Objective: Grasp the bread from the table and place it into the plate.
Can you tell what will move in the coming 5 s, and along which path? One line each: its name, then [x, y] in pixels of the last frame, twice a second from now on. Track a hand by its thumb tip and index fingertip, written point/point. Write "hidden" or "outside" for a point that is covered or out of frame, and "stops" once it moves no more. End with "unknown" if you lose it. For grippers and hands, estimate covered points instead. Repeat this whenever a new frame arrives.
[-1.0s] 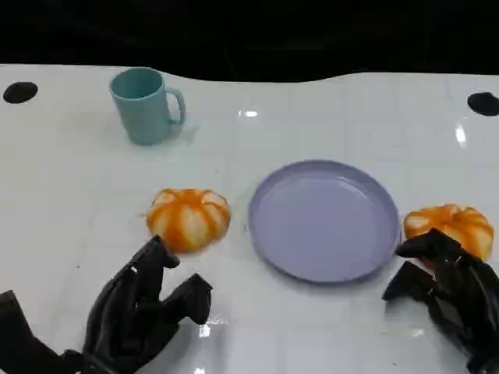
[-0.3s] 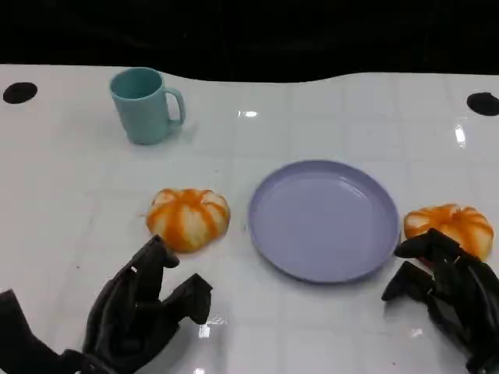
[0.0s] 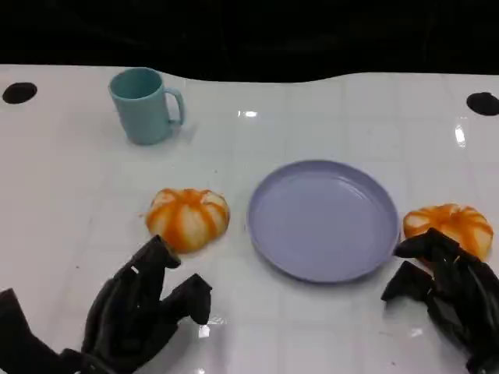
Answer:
orange striped bread roll: [188, 220] [188, 220] [188, 220] [188, 220] [188, 220] [189, 220] [191, 219] [188, 212] [195, 180] [229, 153] [287, 165]
left robot hand: [201, 320]/[177, 263] [206, 289]/[203, 223] [210, 284]/[211, 198] [192, 271]/[202, 178] [182, 249]/[201, 173] [186, 239]/[204, 184] [186, 235]/[205, 192] [181, 230]/[198, 191] [187, 204]/[202, 163] [217, 179]/[235, 135] [272, 188]/[293, 145]

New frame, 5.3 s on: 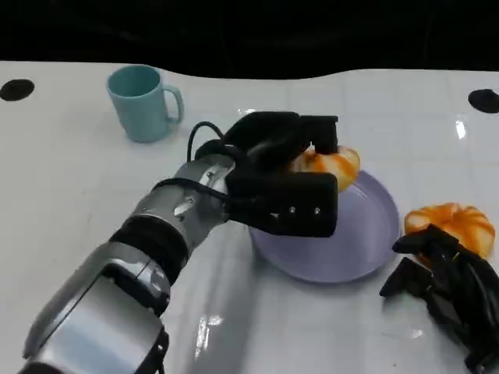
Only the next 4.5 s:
orange striped bread roll: [321, 171] [333, 189] [342, 203] [338, 207] [336, 210] stops
left robot hand: [304, 192]/[328, 151] [309, 202]/[336, 159] [313, 209]/[341, 165] [313, 205]/[336, 160] [312, 192]/[330, 144] [286, 192]/[293, 142] [251, 229]/[243, 177] [222, 294]/[199, 239] [215, 321]/[189, 265] [214, 328]/[189, 272]
right robot hand: [382, 294]/[395, 249] [381, 295]/[393, 249] [380, 296]/[392, 249] [379, 294]/[393, 247] [379, 293]/[393, 246] [380, 295]/[394, 248] [380, 298]/[394, 250] [380, 301]/[394, 253] [383, 303]/[397, 255] [384, 305]/[398, 256]

